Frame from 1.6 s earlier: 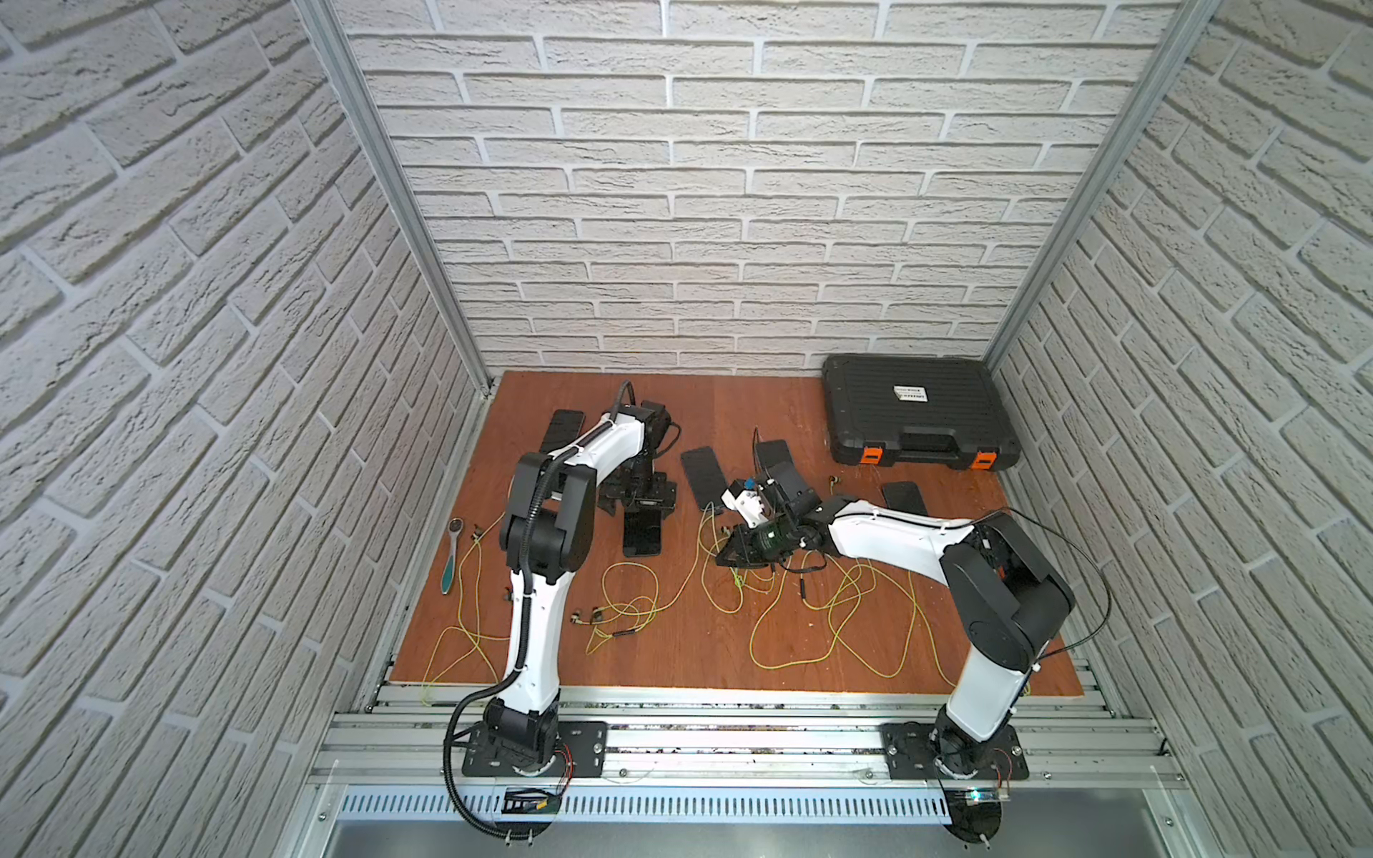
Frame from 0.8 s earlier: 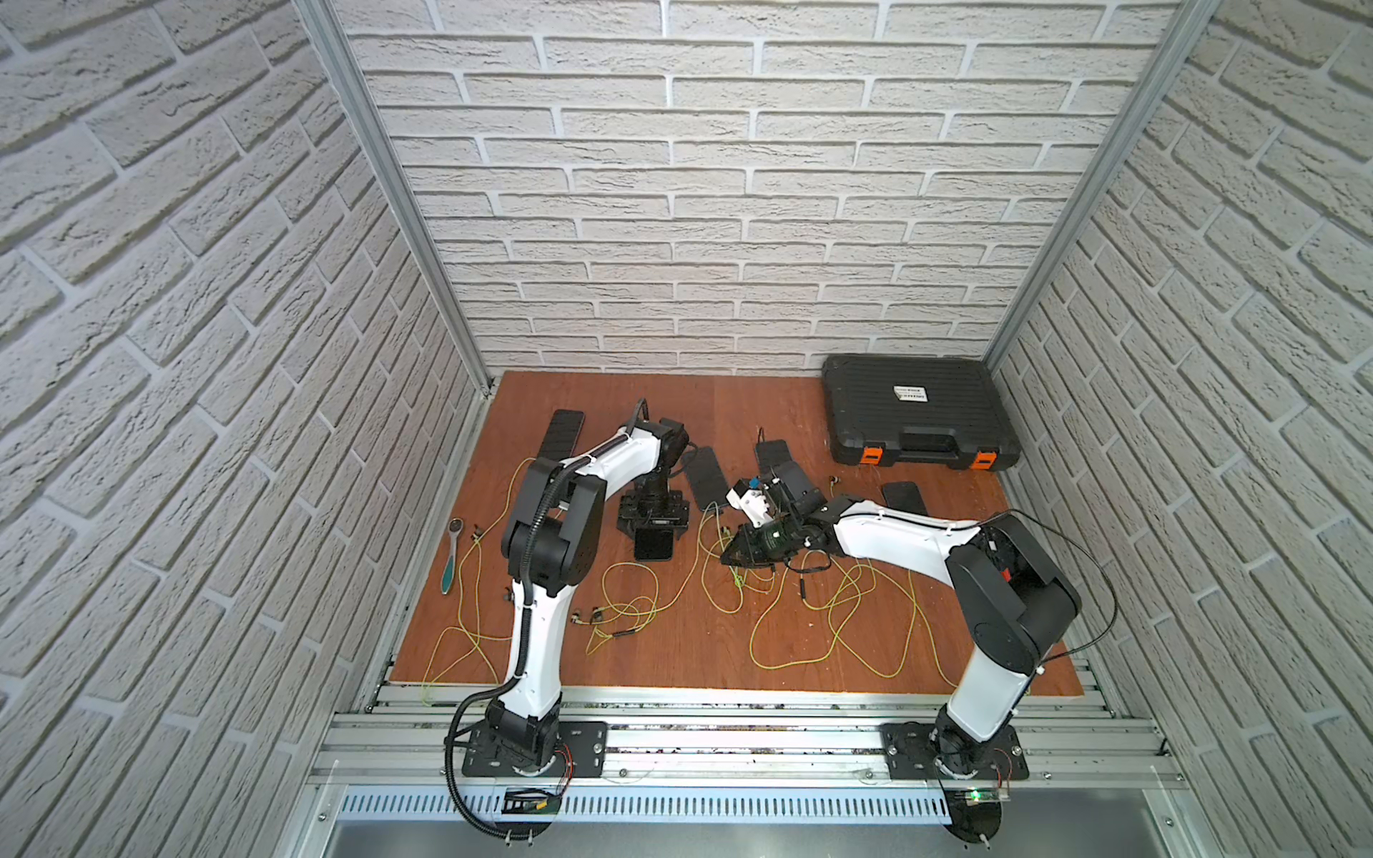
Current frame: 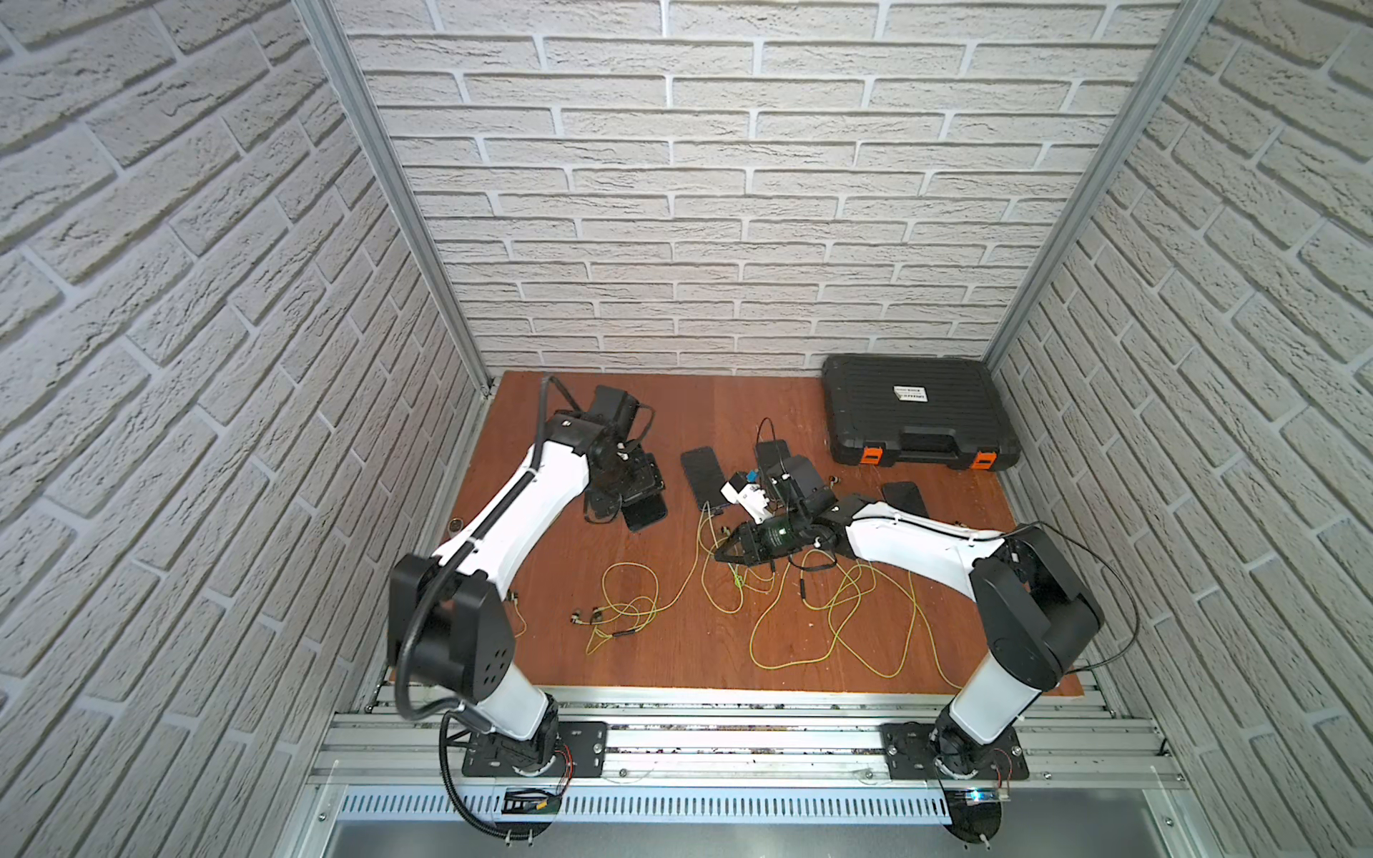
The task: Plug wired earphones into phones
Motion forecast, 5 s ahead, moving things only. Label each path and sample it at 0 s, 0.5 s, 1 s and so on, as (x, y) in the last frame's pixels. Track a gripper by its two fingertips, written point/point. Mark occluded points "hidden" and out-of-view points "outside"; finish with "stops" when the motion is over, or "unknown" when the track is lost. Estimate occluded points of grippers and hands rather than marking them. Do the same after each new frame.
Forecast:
robot's left gripper: (622, 507)/(658, 489) (664, 527)/(672, 487) (676, 506)/(677, 464) (676, 507)/(677, 466) (676, 507)/(678, 466) (675, 507)/(677, 466) (675, 508)/(677, 467) (673, 507)/(675, 466) (670, 504)/(673, 463) (673, 502)/(676, 463) (642, 500)/(662, 468)
robot's right gripper: (718, 555)/(720, 555) (704, 508)/(706, 508) (706, 496)/(708, 495) (704, 493)/(707, 492) (704, 494)/(706, 493) (708, 493)/(710, 492) (705, 492)/(707, 491) (700, 496)/(703, 495) (693, 493)/(695, 491) (686, 490)/(688, 489) (702, 510)/(727, 501)

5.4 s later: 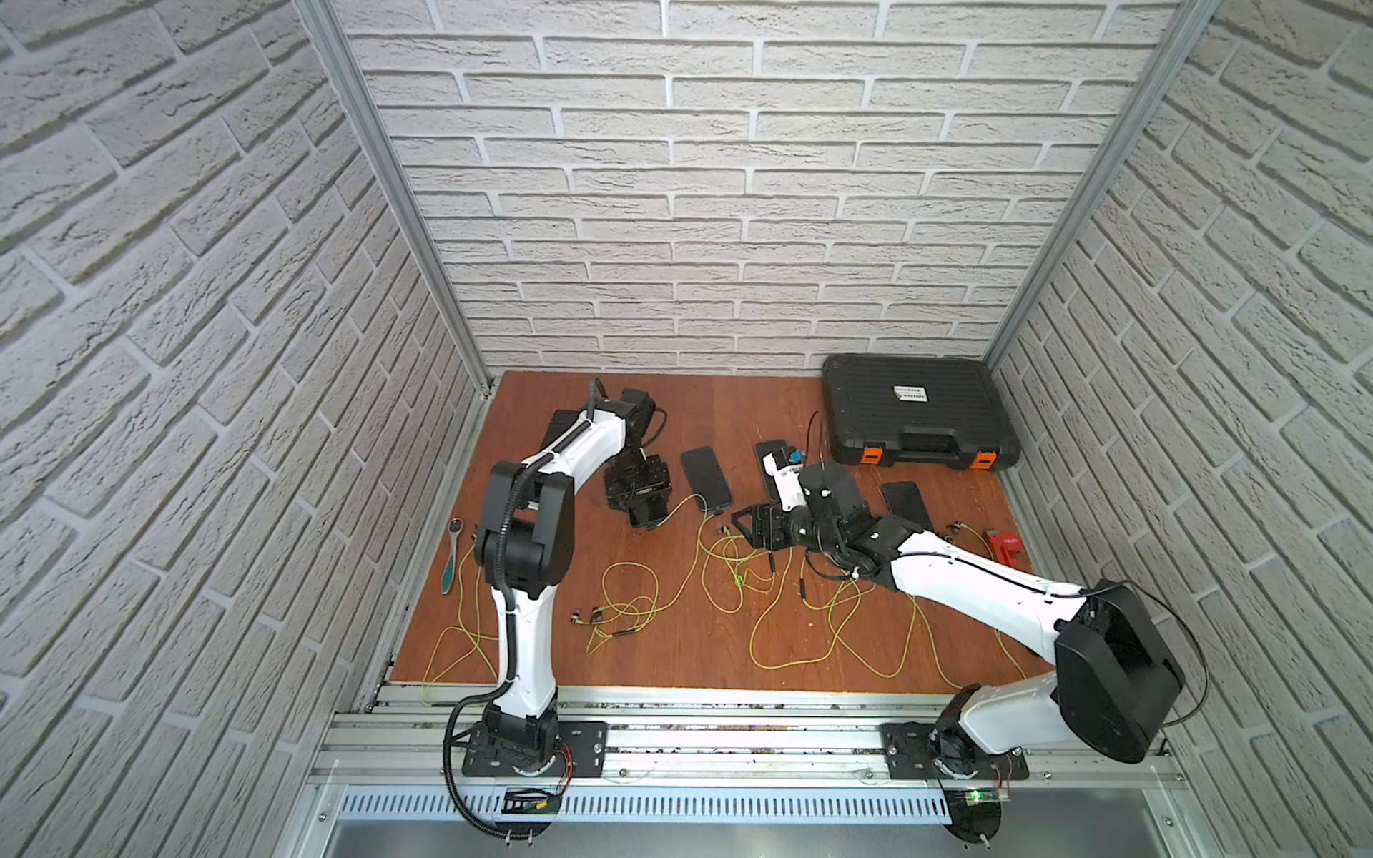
robot's left gripper: (631, 509)/(666, 499) (632, 499)/(667, 500) (624, 500)/(671, 504) (522, 502)/(568, 491) (526, 521)/(562, 512) (540, 508)/(565, 507) (557, 506)/(561, 506) (569, 511)/(570, 511) (546, 500)/(581, 488) (558, 488)/(573, 482) (568, 478)/(569, 477)
robot's right gripper: (733, 519)/(763, 512) (750, 522)/(781, 517) (744, 514)/(775, 509) (750, 531)/(781, 524) (752, 538)/(782, 531) (758, 540)/(787, 534) (757, 533)/(785, 527) (754, 527)/(780, 521) (753, 528)/(779, 523) (758, 529)/(784, 524) (740, 532)/(763, 526)

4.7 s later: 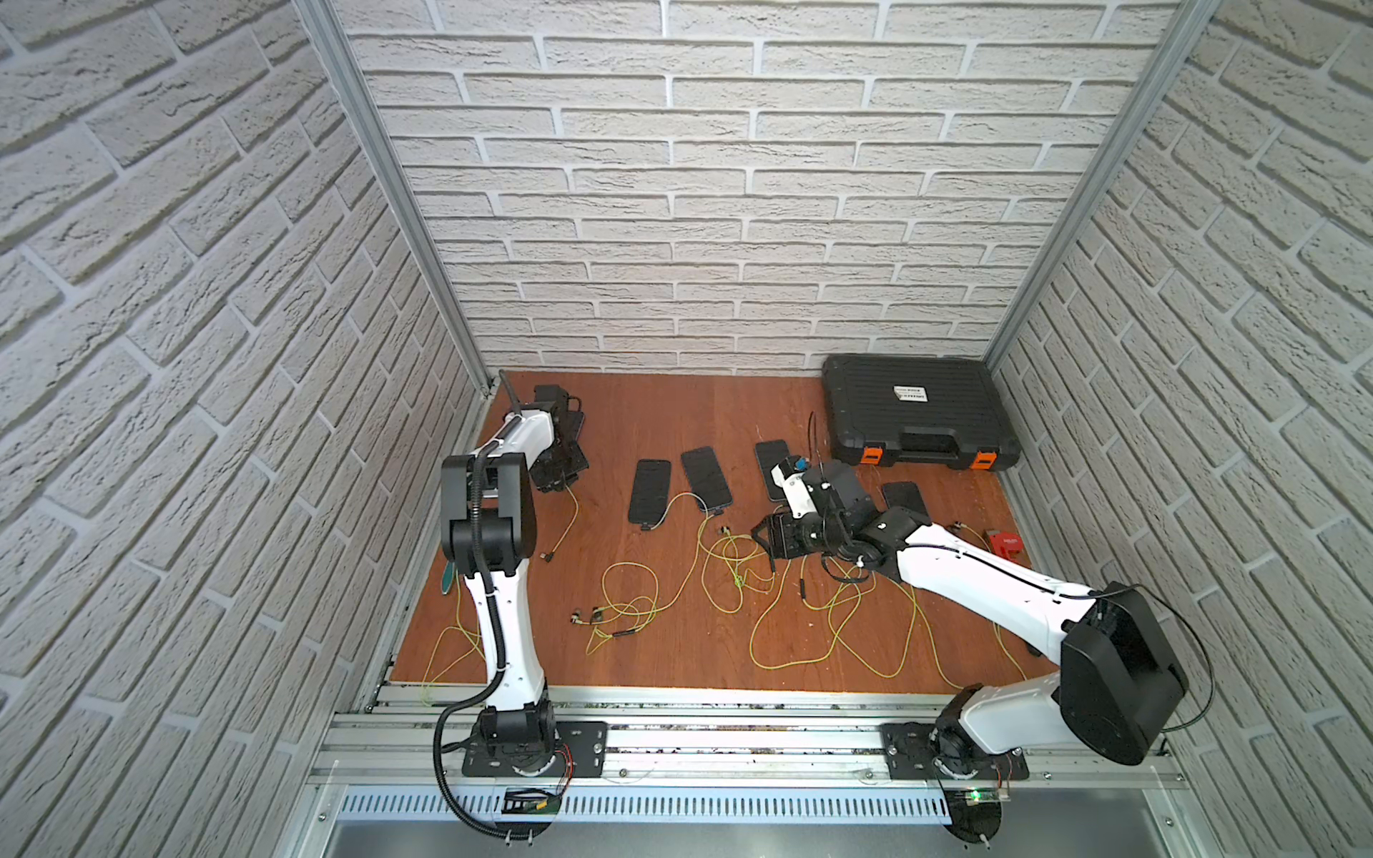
yellow wired earphones: (493, 571) (507, 562) (522, 558) (529, 556) stops
robot's left gripper: (563, 486)/(566, 484) (574, 452)/(575, 451) (608, 445)/(609, 444) (619, 441)/(620, 439) stops
robot's right gripper: (754, 533)/(780, 527) (727, 522)/(748, 516) (668, 513)/(684, 506) (636, 518)/(653, 509) (625, 512)/(638, 506) (623, 514)/(632, 510) (623, 519)/(631, 515) (630, 530)/(638, 527) stops

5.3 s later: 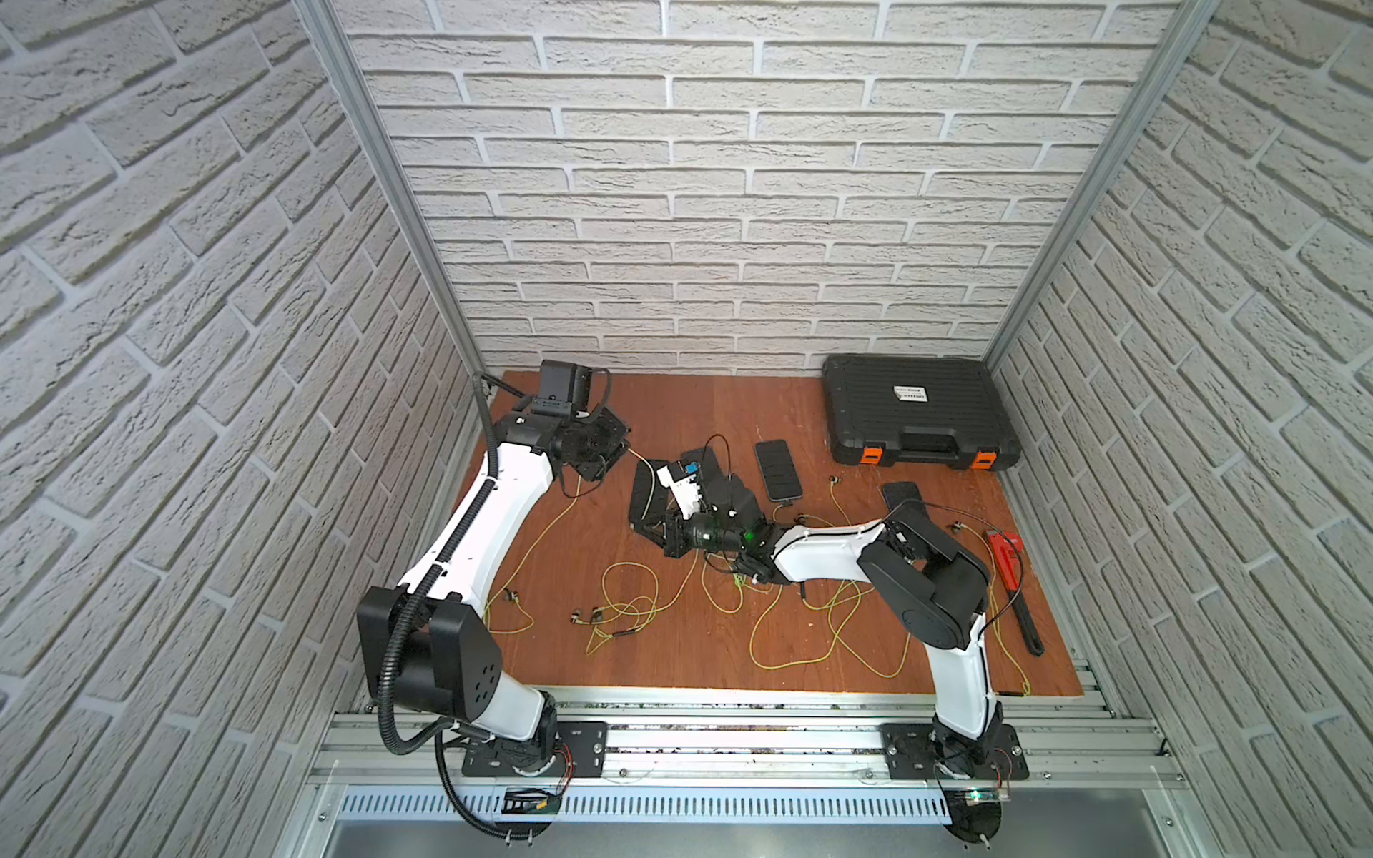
robot's left gripper: (626, 446)/(627, 444) (572, 447)/(604, 422) (546, 426)/(590, 415) (541, 442)/(584, 443) (546, 450)/(580, 451) (545, 491)/(583, 491) (529, 432)/(574, 437) (524, 444)/(568, 448) (523, 468)/(566, 462) (536, 467)/(581, 468) (536, 458)/(577, 456)
robot's right gripper: (635, 526)/(637, 525) (645, 525)/(647, 524) (667, 537)/(669, 536) (677, 546)/(679, 545) (677, 546)/(680, 545) (677, 546)/(679, 545) (679, 549)/(681, 547) (689, 551)/(691, 551) (697, 555)/(699, 554) stops

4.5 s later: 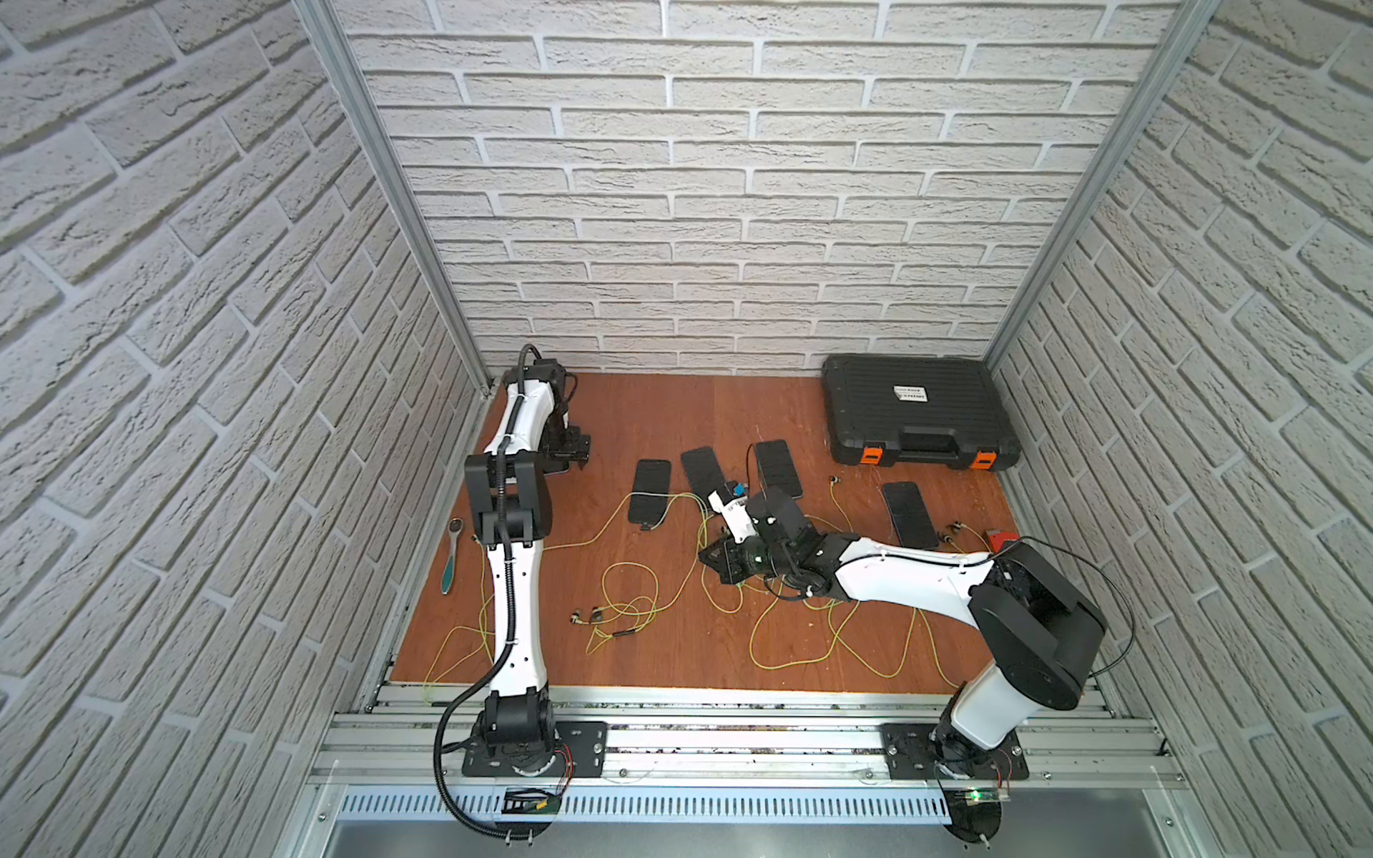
black smartphone: (560, 444) (564, 452) (568, 461) (574, 471) (586, 485) (587, 486) (573, 486) (578, 471) (639, 481) (653, 482) (654, 480)
robot's left gripper: (536, 467)/(581, 468) (536, 458)/(577, 456) (539, 470)/(574, 465) (562, 503)/(599, 499) (569, 490)/(609, 486) (574, 491)/(608, 488) (554, 479)/(591, 467) (570, 485)/(602, 455) (640, 492)/(649, 453) (651, 497)/(655, 457) (652, 497)/(656, 457)
robot's right gripper: (700, 557)/(703, 556) (701, 557)/(704, 556) (706, 553)/(708, 551) (709, 555)/(711, 554) (712, 558)/(714, 556) (712, 559)/(715, 557) (690, 529)/(693, 528) (700, 511)/(702, 510) (707, 498)/(709, 497) (696, 495)/(698, 494) (693, 489)/(695, 488)

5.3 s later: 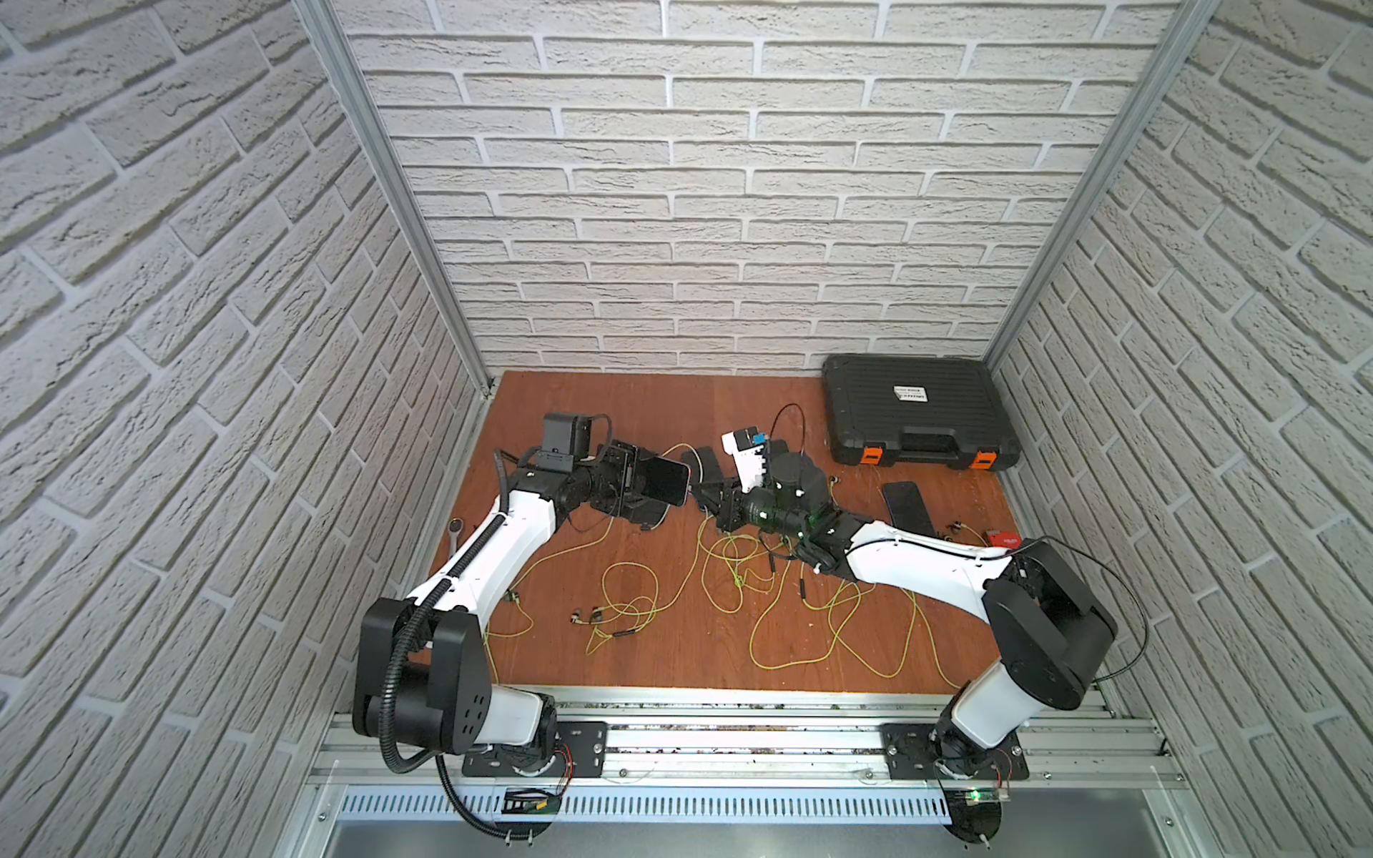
black smartphone: (654, 478) (653, 476) (651, 472) (649, 468) (661, 471) (635, 466) (586, 474) (558, 480) stops
yellow wired earphones: (553, 553) (553, 553) (553, 553) (553, 551) (553, 554) (548, 556) (533, 564) (508, 571) stops
robot's left gripper: (651, 496)/(656, 456) (650, 496)/(655, 457) (651, 488)/(656, 449) (652, 484)/(657, 446) (669, 495)/(677, 457) (633, 482)/(647, 445) (564, 478)/(599, 464) (541, 479)/(575, 482) (531, 473)/(577, 477) (499, 495)/(553, 488) (501, 510)/(552, 499)
robot's right gripper: (692, 489)/(695, 488) (690, 489)/(692, 488) (686, 482)/(689, 481) (681, 477)/(683, 476) (676, 489)/(684, 486) (703, 500)/(720, 492) (756, 537)/(774, 530) (795, 539)/(823, 530) (838, 518)/(892, 509) (878, 519)/(931, 512) (881, 508)/(935, 504)

